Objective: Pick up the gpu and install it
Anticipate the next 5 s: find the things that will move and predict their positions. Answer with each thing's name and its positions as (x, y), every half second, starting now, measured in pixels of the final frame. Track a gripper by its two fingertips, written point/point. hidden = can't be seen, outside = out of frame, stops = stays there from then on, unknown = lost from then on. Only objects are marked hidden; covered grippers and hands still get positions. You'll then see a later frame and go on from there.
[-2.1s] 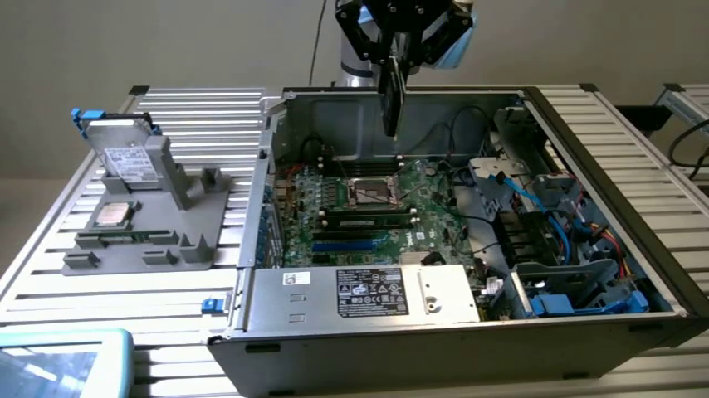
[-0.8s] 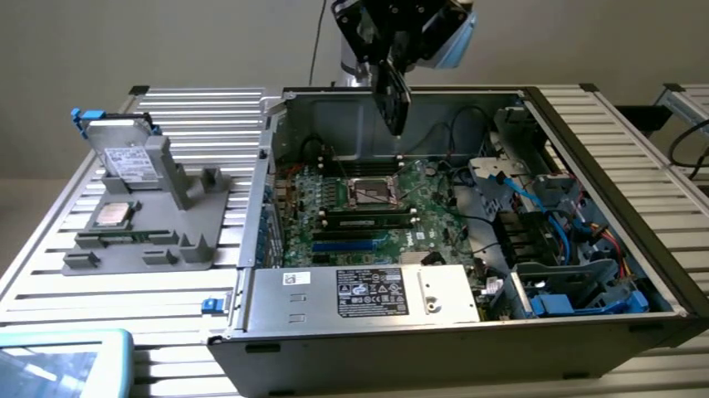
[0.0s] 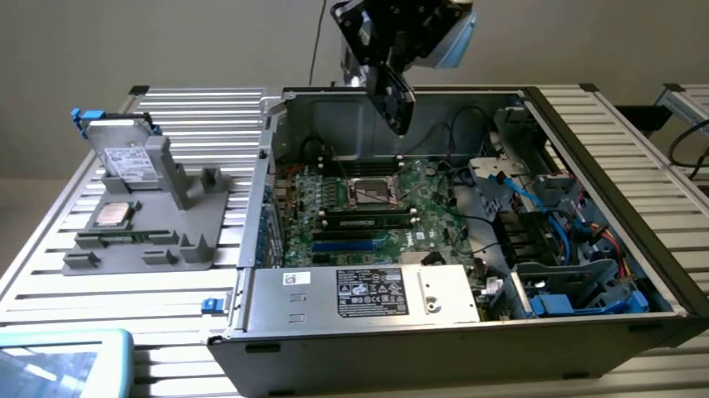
graphics card with black cooler: (385, 87) (384, 87) (382, 86) (380, 85) (378, 84) (377, 84) (376, 84) (374, 84) stops

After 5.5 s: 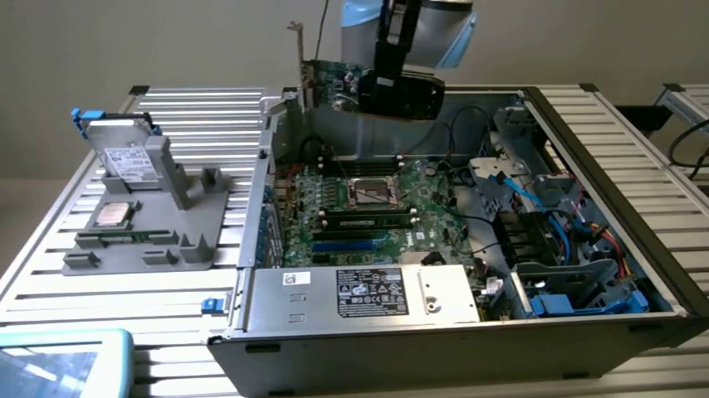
graphics card with black cooler: (370, 88) (369, 90) (369, 91) (369, 93) (369, 94) (369, 97) (369, 104) (365, 111) (361, 117) (356, 124) (353, 130)
gripper: (383, 90)/(381, 99) (383, 90)/(382, 99) (383, 91)/(383, 100) (383, 91)/(384, 100) (383, 92)/(384, 101) (383, 96)/(384, 104) (382, 102)/(384, 111) (380, 109)/(382, 118) (375, 115)/(376, 124) (369, 122)/(370, 131) (365, 128)/(366, 137)

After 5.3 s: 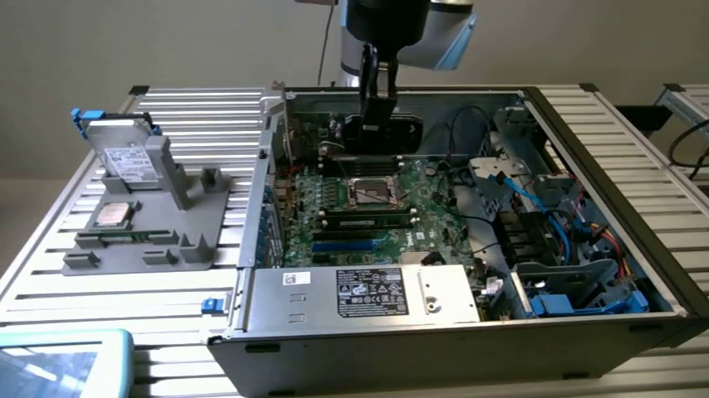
graphics card with black cooler: (352, 134) (352, 142) (352, 153) (354, 163) (356, 171) (356, 177) (356, 182) (355, 188) (354, 193) (353, 198) (352, 204)
gripper: (365, 132)/(366, 141) (365, 139)/(365, 148) (366, 150)/(366, 159) (367, 161)/(367, 171) (368, 169)/(368, 179) (368, 174)/(369, 184) (368, 179)/(369, 189) (367, 185)/(368, 194) (366, 190)/(366, 199) (365, 195)/(365, 204) (365, 203)/(365, 212)

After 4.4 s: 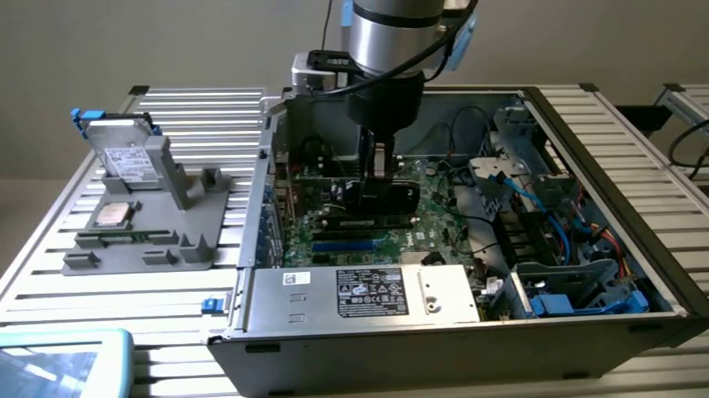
graphics card with black cooler: (353, 197) (352, 203) (351, 209) (350, 216) (348, 217) (346, 219) (343, 221) (340, 223) stops
gripper: (365, 194)/(366, 203) (365, 201)/(365, 211) (363, 207)/(364, 218) (361, 212)/(361, 222) (359, 213)/(359, 223) (357, 215)/(357, 225) (355, 218)/(355, 228) (353, 218)/(353, 228) stops

